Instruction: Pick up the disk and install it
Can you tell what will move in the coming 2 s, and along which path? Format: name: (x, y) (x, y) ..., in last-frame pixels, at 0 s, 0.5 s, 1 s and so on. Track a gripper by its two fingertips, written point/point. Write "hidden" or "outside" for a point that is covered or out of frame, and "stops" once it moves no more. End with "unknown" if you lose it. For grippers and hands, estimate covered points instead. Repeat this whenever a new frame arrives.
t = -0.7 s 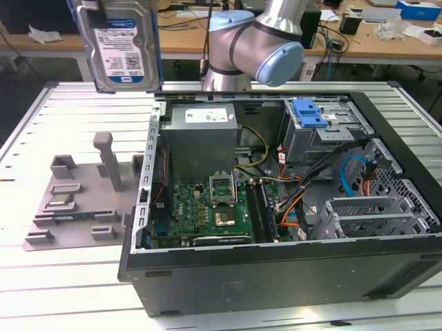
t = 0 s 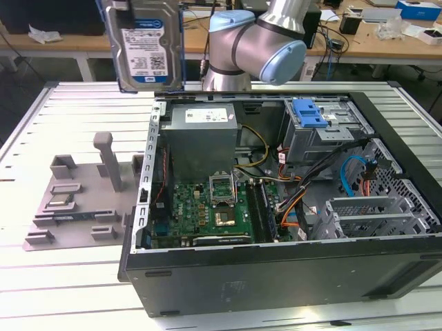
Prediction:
hard disk in blue caddy: (142, 40) (166, 40) (187, 40) (203, 40) (215, 40)
gripper: (134, 21)/(131, 28) (153, 21)/(152, 28) (174, 22)/(174, 29) (189, 22)/(190, 29) (207, 22)/(208, 30)

